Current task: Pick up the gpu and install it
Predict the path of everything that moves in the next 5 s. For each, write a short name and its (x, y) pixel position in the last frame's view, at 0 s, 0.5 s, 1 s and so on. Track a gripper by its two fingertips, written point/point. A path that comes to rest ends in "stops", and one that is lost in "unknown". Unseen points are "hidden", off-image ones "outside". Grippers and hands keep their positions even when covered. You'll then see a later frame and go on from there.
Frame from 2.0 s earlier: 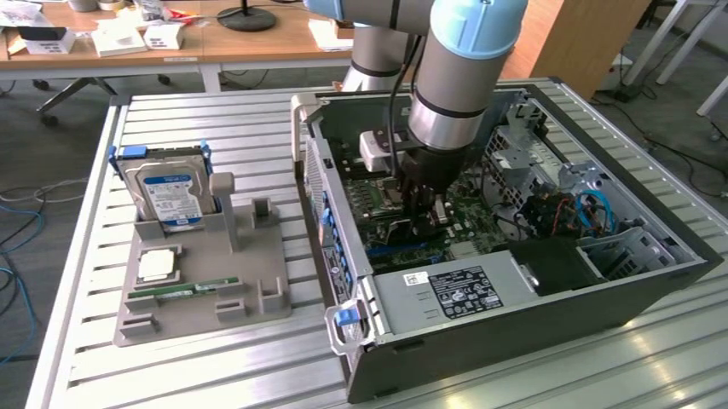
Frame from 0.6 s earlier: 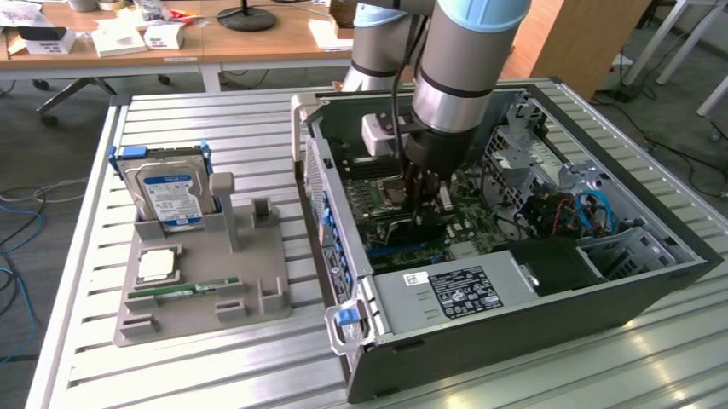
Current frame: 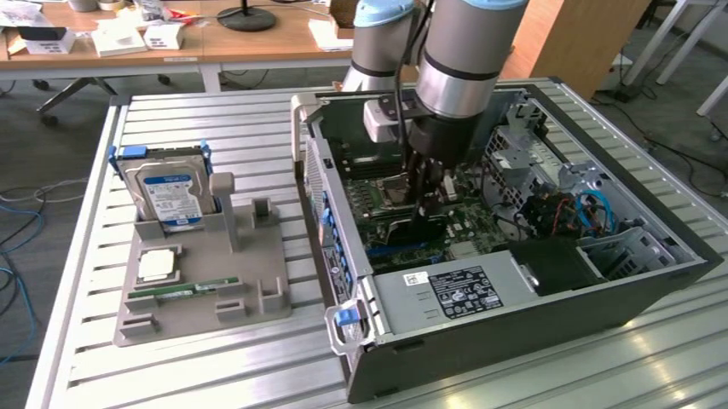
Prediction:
gripper: (412, 204)/(419, 220) (414, 196)/(421, 212) (416, 188)/(424, 205) (418, 182)/(426, 198) (419, 178)/(427, 194) (419, 178)/(427, 194) (419, 178)/(427, 194) (419, 177)/(427, 194) (417, 172)/(430, 198) (416, 170)/(431, 199) (419, 177)/(428, 195)

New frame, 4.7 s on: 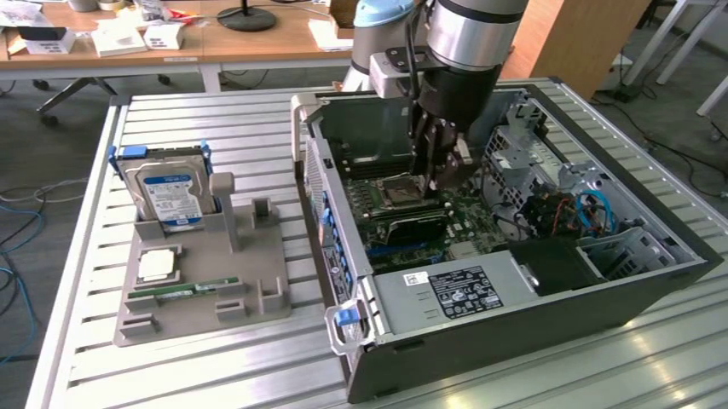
gripper: (417, 172)/(430, 198) (419, 179)/(427, 193) (422, 184)/(424, 188) (423, 186)/(423, 186) (422, 186)/(422, 186) (417, 186)/(417, 186) (415, 189)/(416, 189) (414, 192)/(414, 193) (413, 196)/(413, 196) (411, 200)/(412, 201) (410, 204)/(410, 204)

